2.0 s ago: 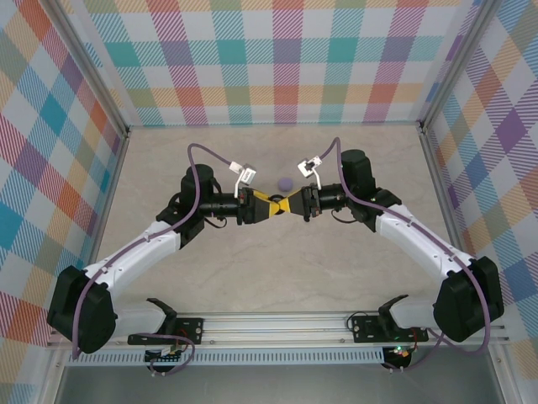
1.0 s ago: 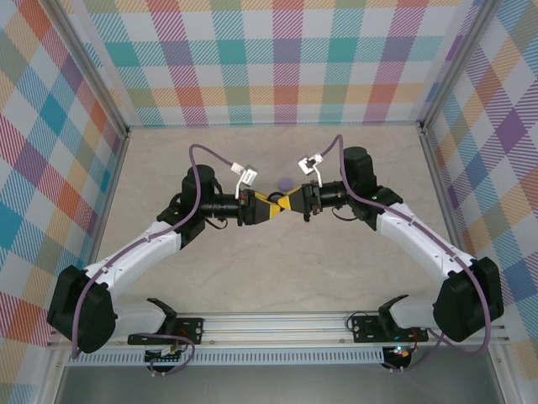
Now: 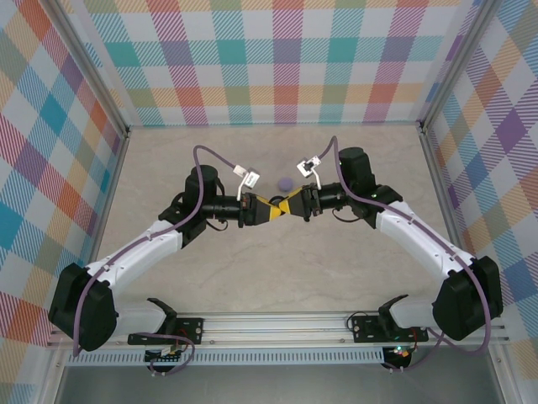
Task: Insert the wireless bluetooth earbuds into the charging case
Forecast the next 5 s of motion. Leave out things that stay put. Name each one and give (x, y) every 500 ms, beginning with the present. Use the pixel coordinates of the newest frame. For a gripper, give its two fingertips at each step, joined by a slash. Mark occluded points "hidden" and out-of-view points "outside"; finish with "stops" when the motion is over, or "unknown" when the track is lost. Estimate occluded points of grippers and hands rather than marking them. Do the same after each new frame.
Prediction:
robot's left gripper: (278, 210)/(280, 212) (277, 203)/(279, 207) (280, 207)/(281, 212) (281, 210)/(282, 215) (281, 214)/(282, 220) (279, 213)/(280, 219) (274, 215)/(275, 220) stops
robot's right gripper: (280, 207)/(282, 204) (285, 204)/(292, 199) (284, 207)/(291, 200) (284, 204)/(292, 198) (287, 198)/(298, 192) (306, 187)/(323, 184) (303, 201)/(319, 201) (303, 209)/(313, 209) (305, 214)/(313, 214) (310, 213)/(318, 213) (316, 213)/(325, 213)

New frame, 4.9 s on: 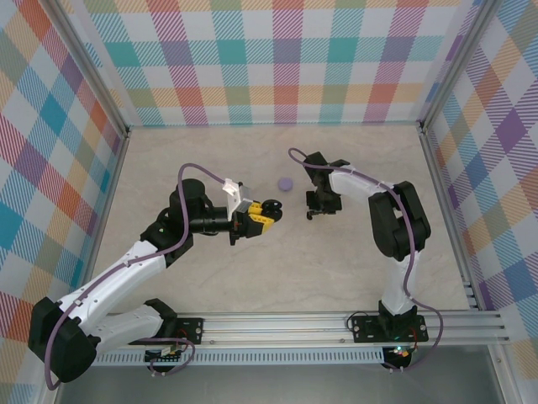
robot's right gripper: (316, 213)/(324, 212) (311, 208)/(319, 208) (307, 211)/(315, 211) (316, 210)/(323, 210) (315, 216)/(324, 215) (321, 218)/(329, 217) (316, 219)/(323, 218) (319, 223)/(322, 222) (326, 221)/(329, 221) (331, 215)/(335, 214) (321, 210)/(332, 210)

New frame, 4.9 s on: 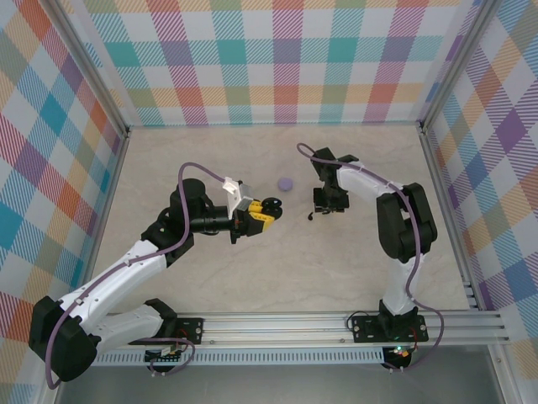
robot's right gripper: (322, 211)/(333, 211) (323, 210)/(332, 213) (324, 210)/(332, 212) (324, 209)/(333, 211) (323, 205)/(335, 209) (323, 208)/(333, 212) (324, 207)/(330, 209) (329, 215)/(332, 215) (326, 222)/(338, 221) (326, 211)/(335, 211) (326, 216)/(335, 216)

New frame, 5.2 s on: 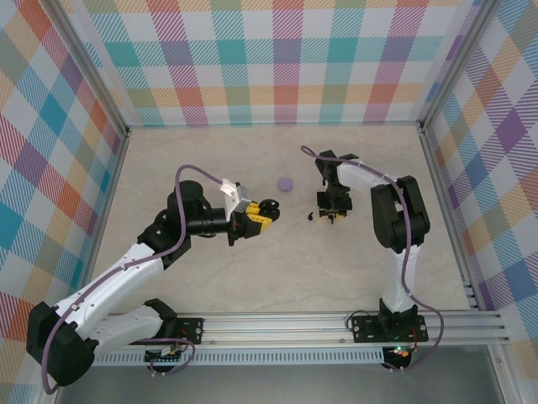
black charging case: (269, 210) (269, 210) (269, 209) (268, 206) (268, 203) (270, 202) (272, 202) stops
black earbud: (331, 220) (331, 220) (332, 220) (330, 215) (318, 205) (302, 202) (286, 200) (276, 199) (274, 199) stops
robot's left gripper: (269, 215)/(270, 220) (269, 215)/(270, 220) (269, 215)/(271, 220) (267, 208)/(270, 212) (269, 208)/(272, 212) (273, 209)/(275, 214) (274, 210)/(277, 214) (275, 205)/(278, 209) stops
robot's right gripper: (326, 217)/(335, 216) (327, 217)/(334, 217) (328, 216)/(333, 216) (330, 214)/(333, 214) (314, 196)/(318, 196) (296, 183)/(300, 183) (280, 189)/(284, 188) (273, 190)/(276, 189) stops

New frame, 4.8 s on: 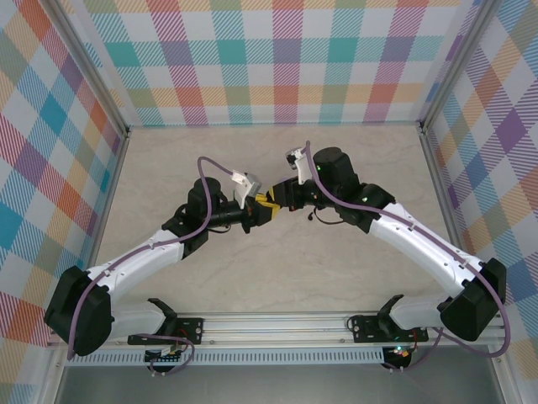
black charging case: (274, 199) (274, 198) (274, 198) (272, 198) (264, 202) (260, 204) stops
black earbud: (271, 199) hidden hidden (272, 197) (265, 200) (260, 201) stops
robot's left gripper: (276, 204)/(278, 207) (276, 202)/(279, 206) (276, 202)/(279, 206) (275, 202)/(278, 206) (265, 207)/(268, 211) (260, 208)/(263, 212) stops
robot's right gripper: (271, 191)/(274, 189) (270, 192)/(273, 190) (268, 196)/(274, 193) (271, 191)/(284, 185) (307, 186)/(323, 185) (317, 210)/(325, 210) (311, 207)/(313, 207) (309, 209)/(311, 209) (314, 213)/(316, 213) (318, 223)/(321, 223) (314, 224)/(318, 223)

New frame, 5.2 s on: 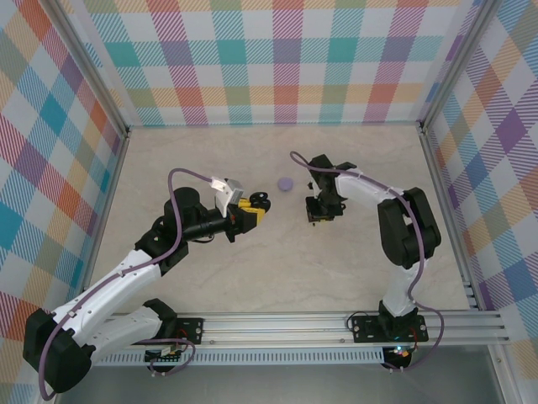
black charging case: (259, 203) (259, 203) (259, 203) (259, 203) (259, 203) (259, 202) (260, 202) (264, 203) (268, 204) (272, 207) (273, 208)
black earbud: (260, 200) (260, 200) (260, 200) (260, 200) (260, 200) (260, 200) (261, 200) (265, 200) (269, 201) (273, 205) (274, 205)
black earbud: (312, 221) (312, 221) (312, 221) (312, 221) (313, 221) (316, 221) (317, 221) hidden hidden (282, 201) (277, 203)
robot's left gripper: (260, 208)/(263, 212) (260, 208)/(263, 212) (260, 208)/(263, 212) (260, 208)/(263, 212) (260, 208)/(263, 212) (260, 208)/(263, 212) (260, 207)/(263, 210) (262, 208)/(266, 211) (269, 208)/(273, 210) (273, 211)/(276, 214) (274, 213)/(277, 216)
robot's right gripper: (313, 221)/(318, 221) (305, 214)/(316, 214) (305, 218)/(316, 217) (306, 220)/(316, 219) (307, 220)/(315, 219) (308, 220)/(313, 219) (310, 212)/(315, 212) (302, 198)/(306, 198) (290, 188)/(294, 187) (279, 194)/(283, 192) (274, 195)/(278, 192)

